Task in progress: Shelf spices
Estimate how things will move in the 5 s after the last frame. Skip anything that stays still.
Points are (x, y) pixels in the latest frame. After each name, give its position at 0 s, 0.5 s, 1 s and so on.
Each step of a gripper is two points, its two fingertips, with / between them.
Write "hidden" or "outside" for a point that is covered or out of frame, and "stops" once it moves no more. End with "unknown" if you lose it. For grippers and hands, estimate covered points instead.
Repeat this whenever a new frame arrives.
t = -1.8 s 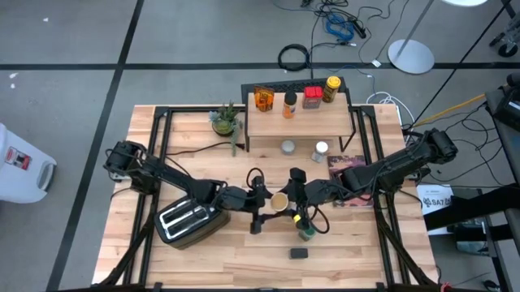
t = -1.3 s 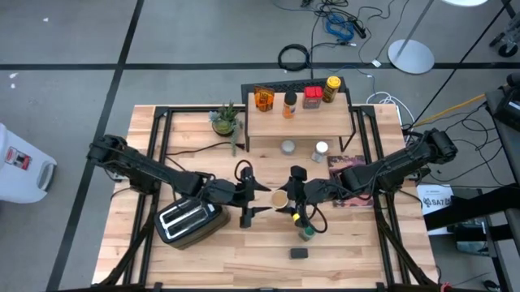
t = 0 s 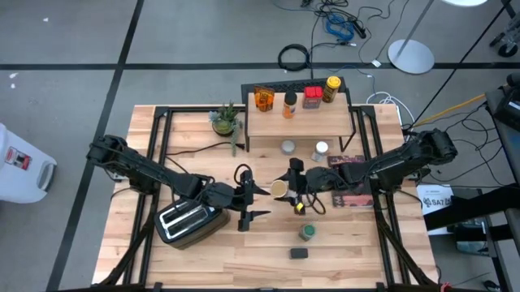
paper cup: (279, 189) (288, 178) (284, 178) (282, 179) (287, 178) (288, 178) (288, 178) (288, 177) (280, 177) (271, 178) (265, 178)
robot's left gripper: (271, 195)/(271, 212) (271, 184)/(273, 200) (275, 183)/(276, 200) (280, 179)/(282, 195) (280, 178)/(281, 195) (280, 176)/(282, 192) (280, 176)/(282, 193) (280, 178)/(282, 194) (278, 175)/(278, 192) (265, 162)/(264, 179) (262, 161)/(261, 179)
robot's right gripper: (275, 197)/(274, 182) (283, 185)/(282, 172) (280, 185)/(279, 171) (278, 189)/(276, 175) (283, 187)/(281, 173) (284, 187)/(282, 173) (282, 188)/(281, 174) (284, 188)/(282, 175) (280, 185)/(279, 173) (266, 188)/(264, 175) (262, 190)/(258, 176)

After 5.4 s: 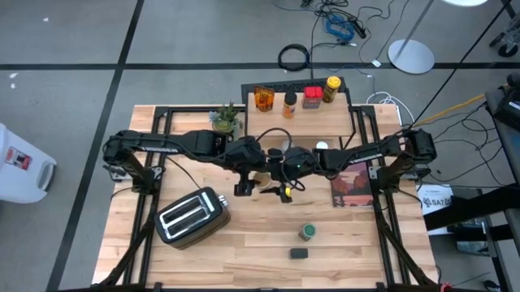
paper cup: (262, 178) (260, 175) (259, 174) (259, 174) (259, 174) (257, 170) (256, 159) (259, 142) (262, 125) (263, 117) (261, 112)
robot's left gripper: (261, 163)/(260, 183) (260, 166)/(258, 187) (261, 165)/(260, 185) (261, 166)/(260, 183) (261, 165)/(260, 183) (258, 160)/(258, 177) (258, 145)/(259, 163) (256, 123)/(260, 140) (260, 112)/(266, 128) (263, 103)/(269, 118) (258, 101)/(265, 114)
robot's right gripper: (260, 189)/(257, 175) (256, 187)/(254, 172) (256, 187)/(253, 172) (256, 187)/(253, 172) (255, 187)/(254, 167) (259, 183)/(259, 163) (270, 187)/(270, 167) (274, 196)/(276, 176) (276, 202)/(278, 181) (279, 206)/(283, 185) (279, 206)/(284, 185)

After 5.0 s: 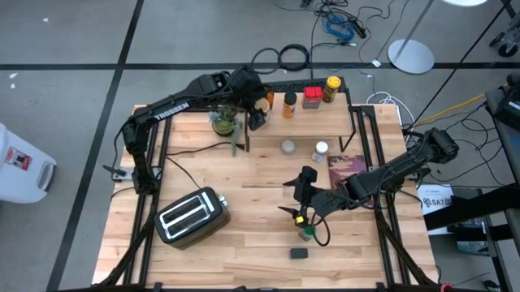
robot's left gripper: (258, 101)/(265, 114) (260, 104)/(266, 117) (260, 103)/(266, 117) (262, 105)/(268, 120) (260, 103)/(266, 118) (259, 103)/(266, 120) (259, 101)/(266, 118) (259, 98)/(266, 115) (256, 95)/(262, 114) (251, 128)/(254, 151) (247, 159)/(247, 184)

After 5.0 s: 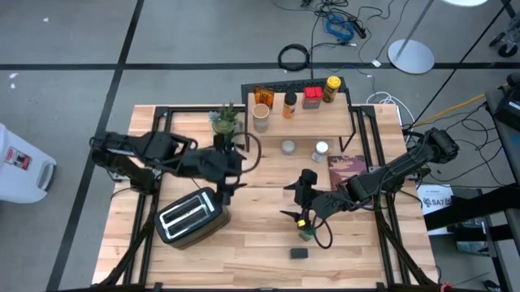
green-capped spice jar: (307, 232) (307, 232) (307, 232) (307, 232) hidden (307, 232) (307, 232) (306, 232) (304, 231) (299, 231) (294, 230)
robot's left gripper: (247, 159)/(247, 184) (248, 186)/(245, 209) (254, 199)/(252, 221) (261, 205)/(260, 226) (261, 206)/(261, 227) (262, 207)/(262, 228) (265, 210)/(264, 231) stops
robot's right gripper: (281, 210)/(284, 189) (285, 222)/(285, 200) (290, 238)/(285, 216) (296, 251)/(290, 229) (297, 264)/(290, 242) (303, 273)/(296, 252) (310, 271)/(305, 249) (313, 269)/(310, 249) (313, 263)/(312, 243) (301, 261)/(300, 241) (299, 262)/(297, 246)

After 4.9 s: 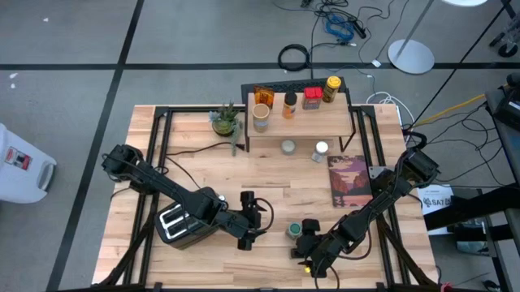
small black box: (299, 253) (299, 253) (298, 254) (298, 254) (294, 252) (291, 250) (289, 241) (289, 221) (293, 203) (297, 176) (294, 177)
robot's left gripper: (267, 211)/(266, 232) (268, 211)/(267, 232) (268, 211)/(267, 232) (268, 211)/(267, 232) (268, 211)/(267, 232) (270, 211)/(269, 232) (271, 201)/(271, 221) (273, 187)/(274, 207) (272, 176)/(274, 197) (272, 174)/(274, 195) (274, 168)/(276, 189)
robot's right gripper: (299, 263)/(297, 245) (299, 260)/(298, 250) (299, 258)/(298, 251) (298, 259)/(297, 253) (296, 260)/(294, 253) (294, 256)/(292, 249) (290, 244)/(288, 237) (290, 224)/(289, 217) (294, 206)/(293, 198) (297, 180)/(297, 174) (296, 176)/(295, 169)

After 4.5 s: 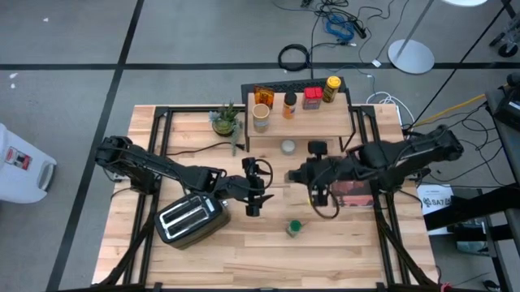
small black box: (297, 176) (294, 177) (291, 177) (285, 179) (280, 180) (279, 180) (281, 177) (284, 170) (288, 166) stops
robot's left gripper: (272, 174)/(274, 195) (274, 168)/(276, 189) (279, 169)/(278, 188) (280, 169)/(279, 188) (283, 170)/(282, 188) (282, 174)/(282, 184) (282, 175)/(282, 183) (284, 166)/(285, 175) (288, 161)/(288, 170) stops
robot's right gripper: (297, 180)/(297, 174) (296, 176)/(295, 169) (291, 180)/(290, 173) (284, 183)/(283, 176) (280, 184)/(279, 177) (280, 183)/(279, 176) (281, 182)/(280, 175) (286, 180)/(286, 166) (296, 174)/(297, 159) (290, 179)/(290, 163) (290, 181)/(289, 164)

